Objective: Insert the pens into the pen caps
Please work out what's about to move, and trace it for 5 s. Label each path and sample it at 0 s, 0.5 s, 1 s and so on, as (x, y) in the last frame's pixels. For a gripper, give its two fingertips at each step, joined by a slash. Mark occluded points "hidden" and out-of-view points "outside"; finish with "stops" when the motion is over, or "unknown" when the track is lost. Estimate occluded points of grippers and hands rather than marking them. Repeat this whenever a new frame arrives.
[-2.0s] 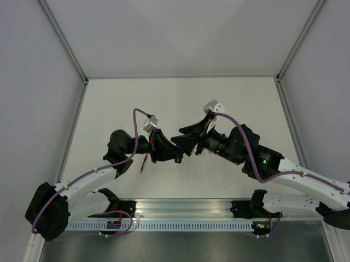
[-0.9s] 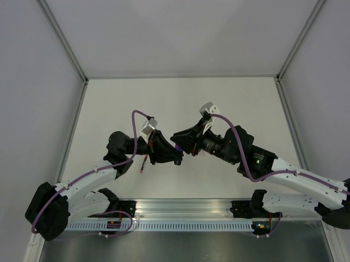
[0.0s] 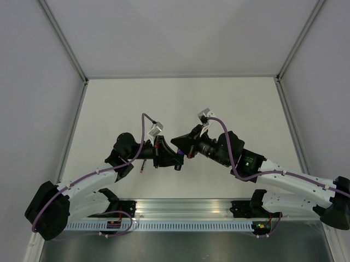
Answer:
robot's right gripper: (171, 141)/(171, 141) (170, 143)/(170, 143) (171, 138)/(173, 137) (170, 137)/(173, 135) (169, 138)/(175, 133) (168, 137)/(173, 133) (168, 140)/(168, 139) (169, 145)/(169, 144) (168, 147)/(169, 146) (169, 147)/(170, 146) (171, 145)/(172, 144)

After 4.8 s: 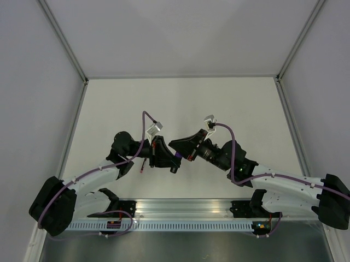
black highlighter pen: (176, 164) (178, 150) (178, 142) (181, 142) (187, 145) (190, 145) stops
purple highlighter cap: (179, 154) (182, 138) (180, 131) (181, 132) (184, 137) stops
thin red pen: (144, 162) (144, 162) (144, 162) (144, 162) (144, 162) (144, 162) (144, 162) (144, 162) (145, 162) (154, 158) (168, 155)
robot's left gripper: (180, 162)/(180, 162) (182, 150)/(182, 151) (180, 135)/(181, 136) (184, 146)/(184, 145) (185, 147)/(189, 145) (176, 137)/(184, 135) (152, 142)/(161, 143) (145, 153)/(152, 155) (144, 157)/(149, 158) (148, 156)/(148, 156) (172, 147)/(172, 147)
robot's right gripper: (169, 145)/(170, 145) (173, 140)/(178, 137) (198, 117)/(211, 117) (203, 132)/(217, 131) (202, 133)/(216, 132) (199, 135)/(213, 133) (192, 142)/(204, 138) (193, 141)/(206, 137) (193, 141)/(206, 137) (191, 142)/(204, 137) (183, 147)/(195, 144)

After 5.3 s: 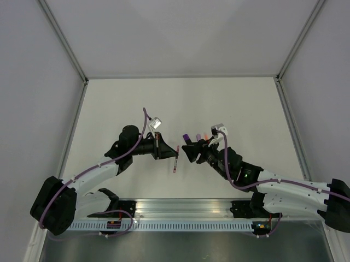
thin red pen: (176, 159) (180, 160) (182, 160) (185, 159) (186, 159) (177, 150) (151, 132) (136, 132) (137, 134) stops
robot's left gripper: (178, 153)/(178, 153) (182, 155)/(182, 155) (182, 155)/(183, 158) (185, 161)/(186, 164) (189, 160)/(189, 161) (185, 150)/(185, 150) (154, 134)/(154, 134) (141, 132)/(141, 132) stops
robot's right gripper: (183, 146)/(191, 143) (179, 147)/(184, 145) (180, 146)/(180, 146) (184, 145)/(184, 145) (186, 144)/(186, 144) (185, 142)/(197, 138) (176, 120)/(187, 113) (166, 137)/(175, 134) (167, 142)/(174, 135) (172, 144)/(177, 139) (171, 146)/(175, 143)

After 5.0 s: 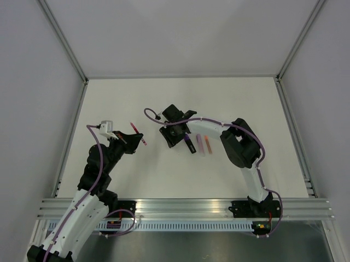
thin red pen: (138, 134) (139, 134) (139, 134) (139, 134) (139, 134) (139, 135) (139, 135) (138, 135) (139, 135) (147, 137) (158, 140)
clear pen cap: hidden hidden (170, 148) (165, 152) (164, 156) hidden hidden hidden hidden hidden hidden
robot's left gripper: (141, 134)/(141, 134) (141, 134)/(141, 134) (142, 134)/(142, 134) (142, 134)/(142, 134) (142, 134)/(142, 134) (142, 135)/(142, 135) (142, 135)/(142, 135) (141, 135)/(141, 135) (141, 135)/(141, 135) (147, 136)/(147, 136) (165, 145)/(165, 145)
robot's right gripper: (170, 147)/(175, 143) (169, 149)/(174, 145) (166, 148)/(172, 143) (161, 152)/(167, 147) (161, 157)/(166, 152) (167, 160)/(172, 155) (169, 151)/(175, 146) (172, 153)/(176, 149) (173, 151)/(174, 151) (176, 141)/(177, 140) (168, 110)/(169, 110)

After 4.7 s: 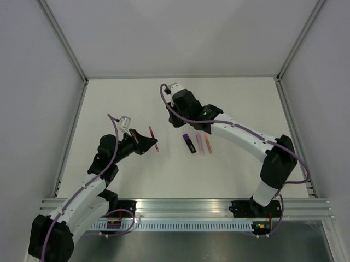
thin red pen: (154, 139) (161, 142) (165, 144) (165, 144) (165, 145) (165, 145) (165, 146) (166, 149) (165, 154) (164, 160) (164, 160)
clear pen cap: hidden (162, 121) (161, 122) (162, 126) (162, 129) (162, 128) hidden (164, 134) (163, 138) (162, 145) hidden
robot's left gripper: (156, 139)/(156, 139) (167, 145)/(167, 145) (167, 145)/(167, 145) (167, 145)/(167, 145) (168, 147)/(168, 147) (168, 146)/(168, 146) (168, 146)/(168, 146) (168, 147)/(168, 147) (168, 155)/(168, 155) (165, 157)/(165, 157) (164, 158)/(164, 158)
robot's right gripper: (171, 120)/(172, 120) (165, 116)/(166, 116) (160, 117)/(161, 117) (160, 124)/(161, 124) (162, 128)/(163, 128) (159, 132)/(165, 129) (155, 122)/(162, 119) (160, 126)/(160, 126) (162, 135)/(162, 135) (161, 140)/(161, 140) (160, 148)/(160, 148)

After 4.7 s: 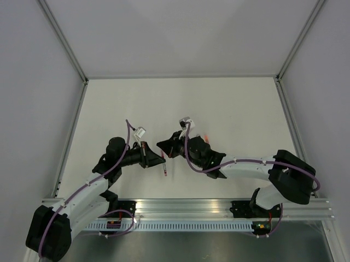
thin red pen: (164, 163) (165, 157) (167, 152) (167, 149) (168, 148) (172, 149) (179, 150) stops
clear pen cap: (161, 147) hidden hidden (161, 134) (161, 134) hidden hidden hidden hidden (177, 138) (177, 138)
robot's left gripper: (164, 158)/(164, 158) (164, 155)/(164, 155) (166, 143)/(166, 143) (165, 142)/(165, 142) (165, 142)/(165, 142) (160, 141)/(167, 143) (145, 138)/(157, 136) (140, 136)/(152, 133) (142, 137)/(154, 134) (152, 140)/(164, 142) (157, 141)/(169, 145)
robot's right gripper: (159, 144)/(159, 144) (161, 145)/(161, 145) (154, 128)/(162, 126) (163, 144)/(172, 138) (166, 151)/(170, 148) (172, 145)/(172, 145) (180, 154)/(180, 154) (181, 151)/(184, 150) (178, 142)/(191, 139) (204, 133)/(222, 134) (207, 128)/(226, 130)

